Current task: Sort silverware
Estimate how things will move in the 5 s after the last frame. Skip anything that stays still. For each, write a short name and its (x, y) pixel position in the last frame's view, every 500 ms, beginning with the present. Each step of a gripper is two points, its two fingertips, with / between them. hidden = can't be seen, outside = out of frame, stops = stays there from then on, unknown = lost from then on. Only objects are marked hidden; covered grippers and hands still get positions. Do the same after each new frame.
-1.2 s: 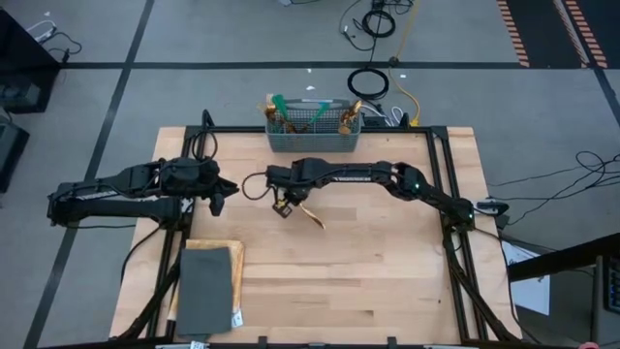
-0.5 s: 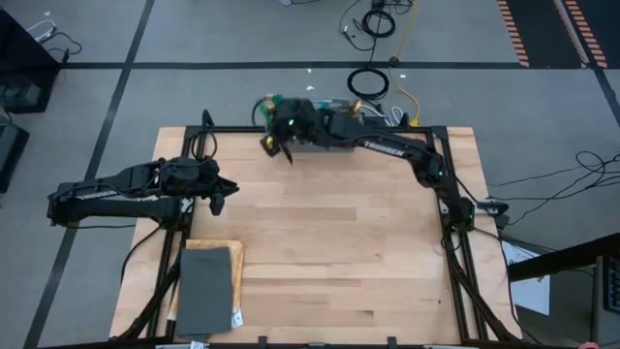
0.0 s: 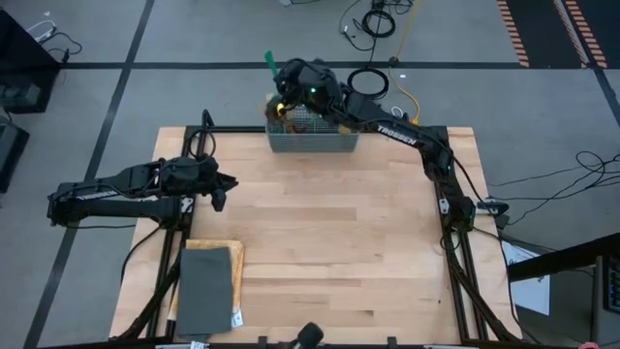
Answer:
gold knife with green handle: (279, 88) (285, 80) (284, 94) (288, 103) (291, 109) (285, 113) (281, 117) stops
robot's left gripper: (236, 179)/(238, 183) (235, 176)/(237, 179) (234, 175)/(237, 178) (234, 173)/(237, 177) (232, 169)/(235, 173) (230, 166)/(234, 169) (229, 164)/(233, 167) (244, 166)/(245, 171) (213, 169)/(213, 175) (218, 180)/(217, 185) (233, 193)/(232, 198)
robot's right gripper: (277, 76)/(277, 76) (284, 69)/(284, 69) (282, 82)/(282, 82) (283, 94)/(283, 94) (295, 105)/(295, 105) (299, 99)/(299, 99) (298, 103)/(298, 103) (324, 115)/(324, 115) (378, 162)/(378, 161) (394, 184)/(394, 183) (391, 196)/(391, 195)

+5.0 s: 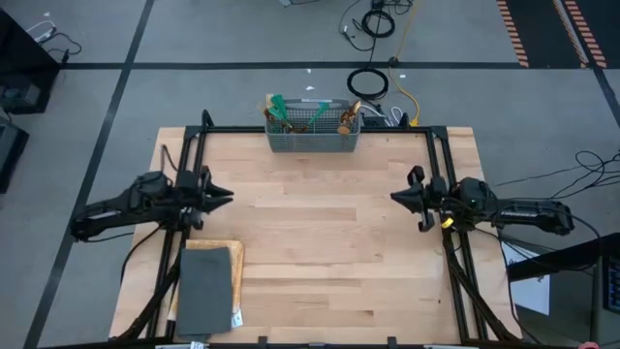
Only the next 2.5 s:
robot's left gripper: (233, 193)/(232, 198) (242, 207)/(241, 212) (242, 197)/(242, 202) stops

